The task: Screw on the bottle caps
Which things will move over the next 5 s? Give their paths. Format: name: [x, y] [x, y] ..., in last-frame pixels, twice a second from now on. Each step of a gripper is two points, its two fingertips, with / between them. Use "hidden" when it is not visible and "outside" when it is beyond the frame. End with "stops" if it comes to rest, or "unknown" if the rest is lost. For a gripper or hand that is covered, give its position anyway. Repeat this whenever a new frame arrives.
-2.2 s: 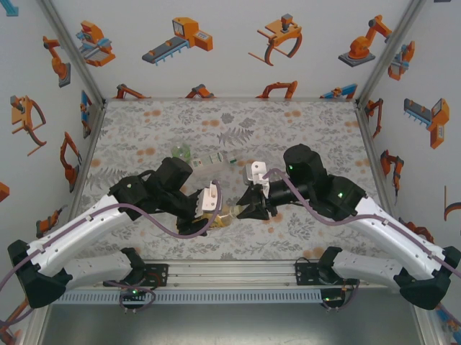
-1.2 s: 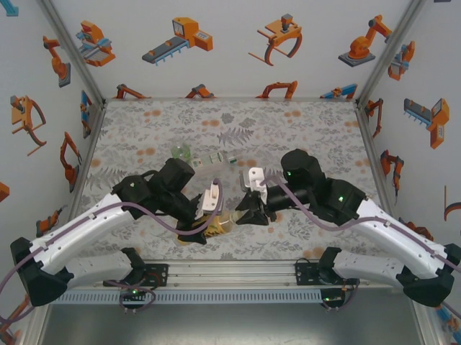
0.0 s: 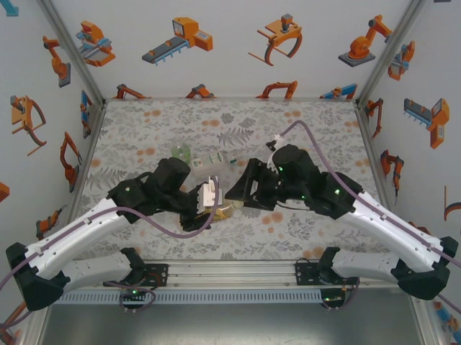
robot's right gripper: [233, 182]/[246, 189] [242, 195]/[251, 179] [239, 215]/[236, 197] [235, 214]/[233, 201] [231, 205]/[232, 195] [235, 190]/[241, 195] [235, 184]/[247, 187] [239, 208]/[240, 188] [238, 219]/[233, 201] [236, 219]/[232, 204] [231, 208]/[231, 199]

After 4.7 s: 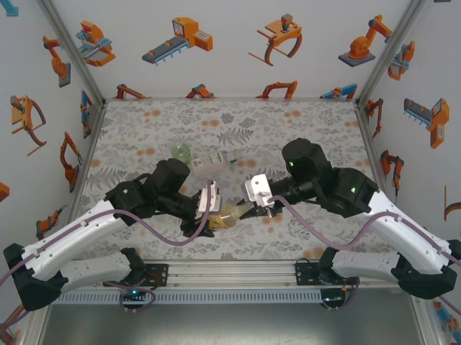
yellow drink bottle: [212, 220] [207, 215] [206, 211] [210, 212] [212, 216] [212, 216] [209, 218] [204, 214] [208, 212] [212, 214] [213, 216]
robot's left gripper: [223, 214]/[221, 231] [218, 207]/[217, 224] [216, 203]/[217, 220] [223, 205]/[222, 222] [222, 209]/[221, 226] [223, 210]/[221, 227] [220, 212]/[218, 229] [214, 207]/[214, 223] [219, 202]/[219, 219] [224, 208]/[223, 225] [225, 210]/[223, 227]
robot's right gripper: [235, 216]/[232, 207] [231, 194]/[235, 188] [240, 186]/[245, 190] [237, 187]/[247, 179] [240, 215]/[238, 194] [236, 218]/[231, 202] [231, 211]/[230, 200] [235, 190]/[240, 193] [236, 184]/[245, 188] [236, 203]/[239, 184] [236, 217]/[232, 202]

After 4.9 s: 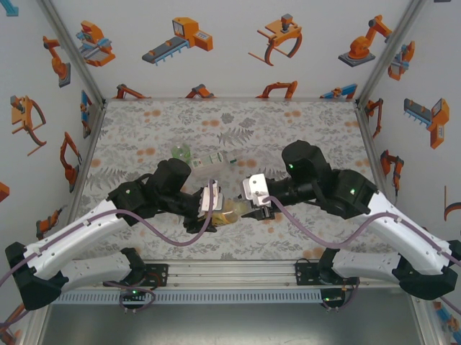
yellow drink bottle: [213, 216] [212, 216] [206, 214] [205, 211] [236, 196] [265, 162] [275, 141] [278, 140] stops
pale yellow bottle cap: [241, 207] [241, 208] [234, 206] [234, 202] [253, 185] [272, 144] [280, 121] [283, 120] stops
robot's left gripper: [225, 210]/[223, 227] [225, 211]/[223, 228] [219, 207]/[218, 224] [217, 201]/[218, 218] [219, 191]/[222, 215] [208, 176]/[222, 193] [203, 179]/[219, 191] [202, 180]/[218, 192] [200, 181]/[217, 193] [202, 176]/[219, 188] [214, 148]/[229, 160]
robot's right gripper: [236, 216]/[233, 199] [235, 216]/[232, 203] [230, 194]/[235, 189] [239, 185]/[245, 190] [253, 169]/[262, 171] [267, 129]/[276, 129] [275, 111]/[283, 111] [275, 110]/[283, 109] [274, 109]/[286, 108] [282, 122]/[297, 120] [296, 150]/[314, 149]

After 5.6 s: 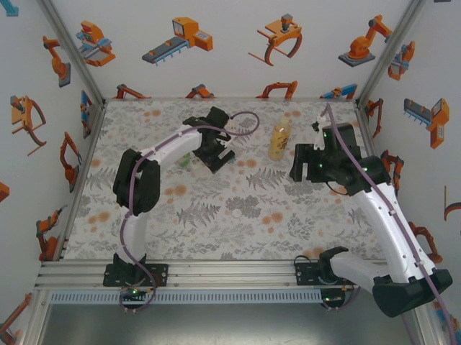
clear bottle with green-white label: [212, 163] [218, 161] [222, 160] [223, 160] [222, 160] [212, 139] [194, 145] [181, 165] stops
robot's left gripper: [210, 150]/[224, 164] [212, 162]/[226, 172] [217, 157]/[233, 164] [220, 162]/[233, 168] [221, 163]/[231, 168] [209, 142]/[221, 148] [192, 151]/[204, 159] [179, 169]/[189, 180] [179, 174]/[189, 185] stops
robot's right gripper: [294, 161]/[313, 161] [290, 167]/[309, 168] [288, 168]/[306, 169] [287, 171]/[305, 172] [288, 172]/[303, 173] [280, 173]/[293, 176] [251, 190]/[264, 189] [232, 198]/[245, 196] [227, 202]/[239, 200] stops

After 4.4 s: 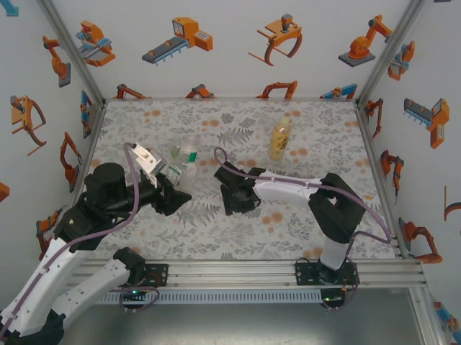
clear bottle with green-white label: [180, 168] [182, 167] [183, 167] [183, 167] [184, 167] [184, 167] [185, 165] [187, 164] [187, 164] [189, 168] [197, 183]
white bottle cap: [237, 213] [237, 213] [237, 213] [237, 213] [237, 213] [238, 216] [238, 217] [238, 218] [239, 218] [238, 211] [241, 204]
robot's left gripper: [179, 173]/[189, 184] [181, 173]/[191, 184] [182, 173]/[192, 183] [182, 173]/[192, 183] [182, 173]/[192, 183] [182, 173]/[192, 183] [186, 171]/[196, 181] [186, 172]/[196, 181] [186, 172]/[196, 181] [188, 174]/[197, 185] [193, 186]/[198, 203]
robot's right gripper: [227, 203]/[239, 201] [228, 202]/[240, 200] [231, 201]/[243, 199] [231, 201]/[242, 199] [231, 203]/[242, 201] [230, 204]/[233, 204] [238, 204]/[248, 206] [230, 203]/[242, 203] [233, 208]/[243, 206] [231, 200]/[241, 198] [236, 186]/[245, 181]

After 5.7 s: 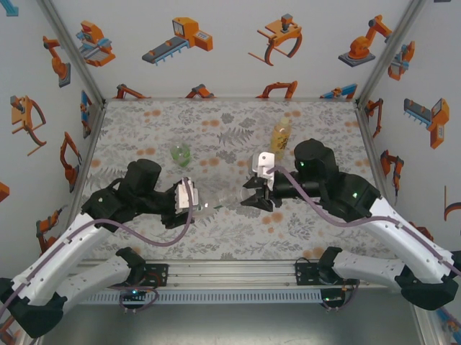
white bottle cap: [246, 195] [242, 196] [239, 197] [238, 197] [235, 197] [232, 199] [237, 193] [238, 192] [238, 193] stops
robot's right gripper: [237, 197]/[238, 183] [232, 201]/[231, 187] [229, 202]/[228, 188] [229, 202]/[228, 187] [229, 185]/[235, 180] [233, 183]/[239, 190] [232, 172]/[246, 178] [230, 189]/[238, 172] [234, 205]/[232, 184] [230, 205]/[227, 186] [229, 200]/[228, 186]

